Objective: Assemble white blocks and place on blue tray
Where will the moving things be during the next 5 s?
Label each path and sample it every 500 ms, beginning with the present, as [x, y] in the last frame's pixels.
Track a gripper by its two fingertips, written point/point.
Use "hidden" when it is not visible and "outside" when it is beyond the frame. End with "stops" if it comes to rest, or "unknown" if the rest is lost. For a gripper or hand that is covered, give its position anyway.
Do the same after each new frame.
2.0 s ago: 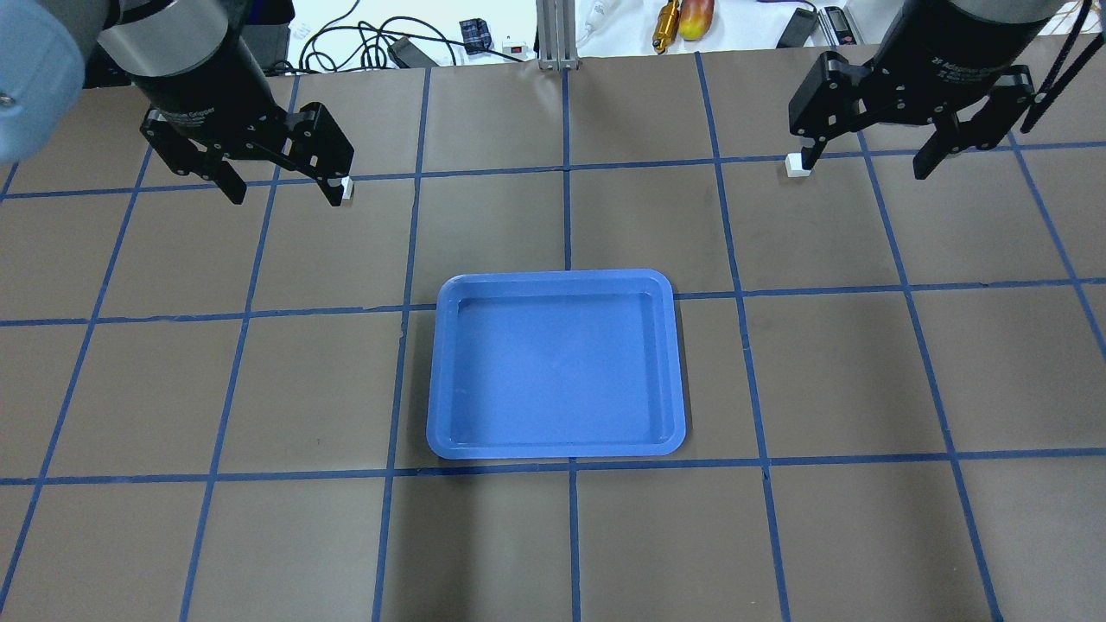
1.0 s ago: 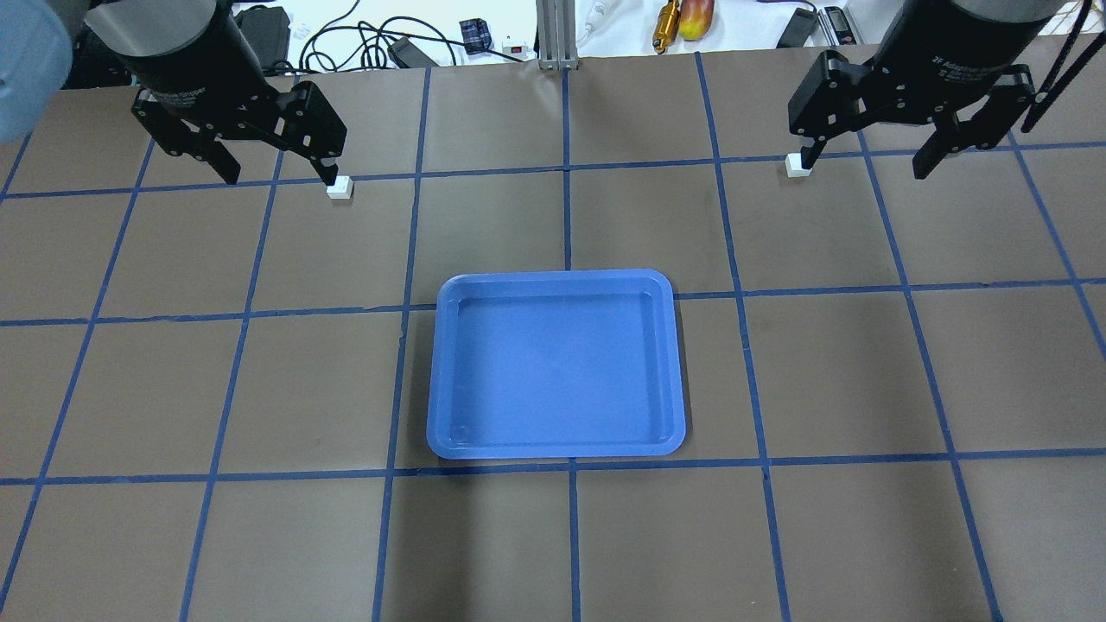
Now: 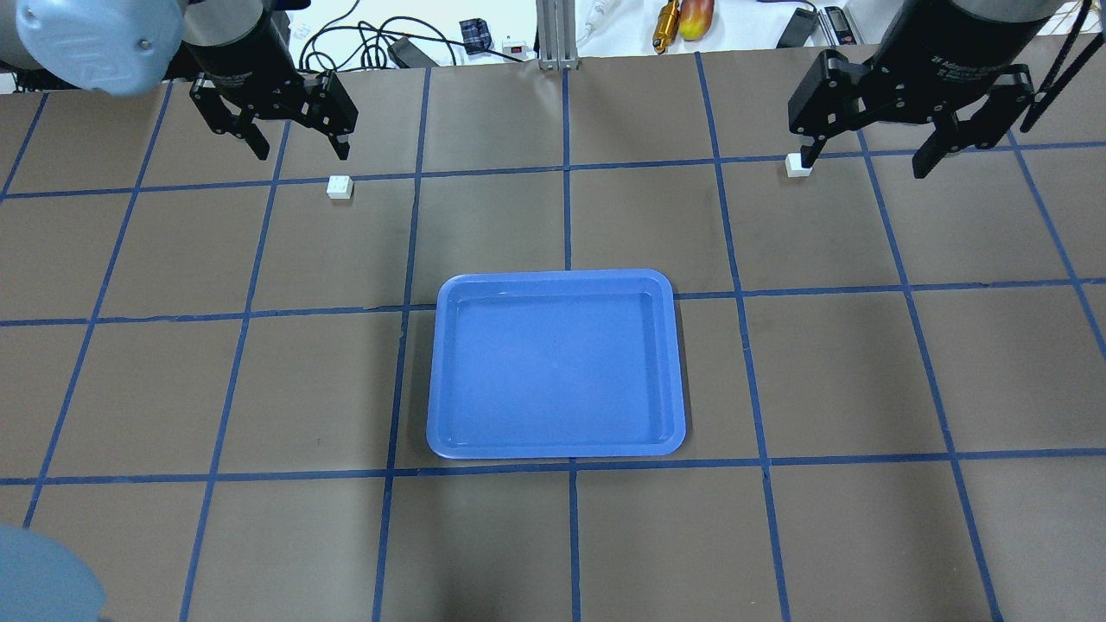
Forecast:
small white block: [340, 188] [340, 188] [340, 188] [340, 188] [340, 188] [342, 188] [351, 187] [360, 185] [404, 224] [493, 277] [539, 316]
robot's left gripper: [276, 159]/[345, 160] [268, 151]/[329, 156] [286, 146]/[341, 152] [310, 162]/[361, 166] [315, 177]/[366, 179] [323, 185]/[365, 187] [334, 180]/[353, 182] [341, 175]/[361, 176] [392, 219]/[416, 218] [481, 274]/[507, 272] [537, 323]/[562, 321]
robot's right gripper: [808, 161]/[910, 171] [810, 165]/[911, 171] [809, 174]/[895, 166] [781, 178]/[841, 163] [774, 176]/[803, 138] [785, 169]/[790, 123] [797, 178]/[796, 133] [798, 178]/[796, 134] [803, 189]/[796, 145] [812, 184]/[803, 138] [806, 190]/[795, 147]

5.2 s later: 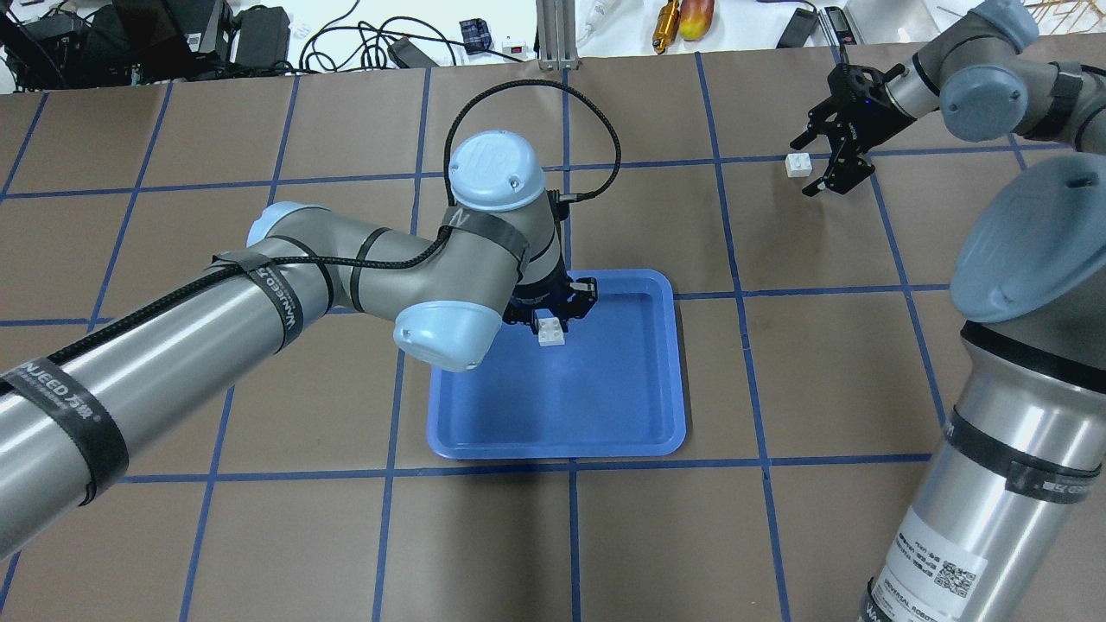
small white block: [550, 330] [547, 345] [548, 351] stops
small white block: [798, 164] [800, 169] [801, 163] [760, 187] [704, 252] [651, 297] [611, 331] [590, 347] [585, 348] [581, 349] [576, 350]
robot's left gripper: [540, 334]/[565, 332] [537, 344]/[561, 342] [539, 351]/[563, 350] [541, 359]/[572, 358] [517, 332]/[560, 331] [514, 348]/[538, 347] [526, 359]/[526, 359] [532, 364]/[532, 364] stops
robot's right gripper: [804, 192]/[793, 150] [798, 184]/[793, 163] [797, 173]/[791, 155] [760, 195]/[754, 178] [702, 265]/[697, 247] [632, 323]/[630, 302] [598, 357]/[598, 335] [580, 359]/[581, 337] [576, 361]/[577, 339] stops

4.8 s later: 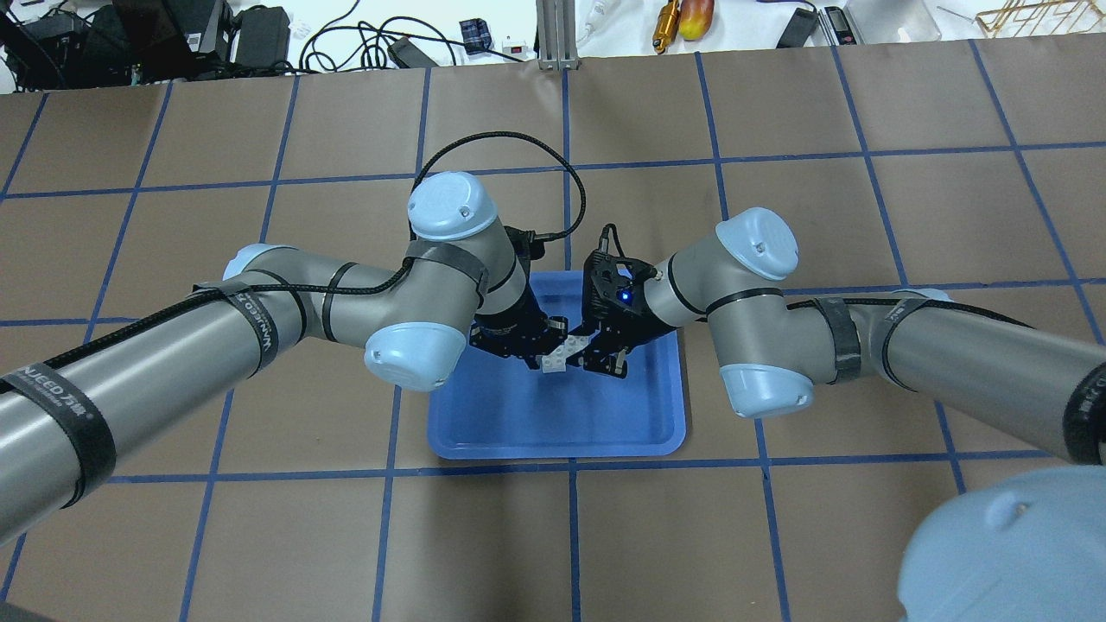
robot's left gripper: [536, 364]/[537, 364] [535, 364]/[536, 364] [535, 364]/[536, 364] [533, 362]/[533, 362] [532, 366]/[533, 366] [533, 368]/[534, 368] [538, 368]/[538, 368] [541, 368]/[541, 368] [519, 323]/[521, 323] [410, 259]/[428, 260] [263, 175]/[347, 173]
robot's right gripper: [570, 360]/[572, 339] [569, 364]/[571, 341] [575, 375]/[578, 321] [600, 326]/[606, 270] [676, 259]/[687, 207] [767, 209]/[795, 158] [780, 198]/[843, 161] [754, 200]/[838, 172] [767, 169]/[860, 151] [784, 153]/[883, 152] [776, 168]/[873, 177]

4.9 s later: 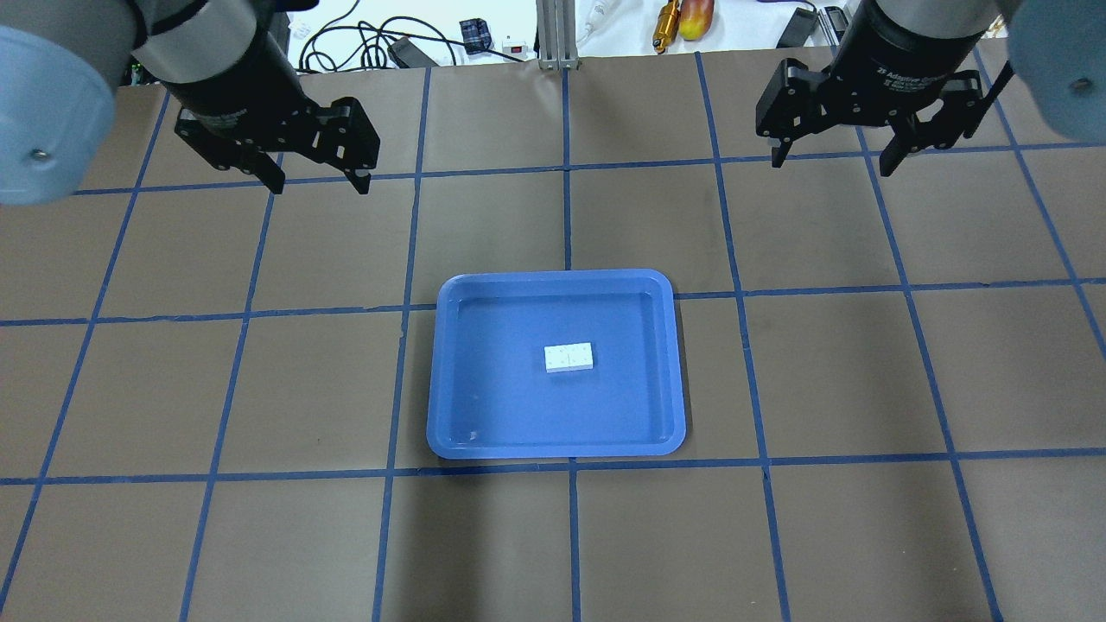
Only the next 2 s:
robot's left gripper: [290, 188]/[359, 187] [222, 176]/[313, 170] [243, 190]/[330, 184] stops

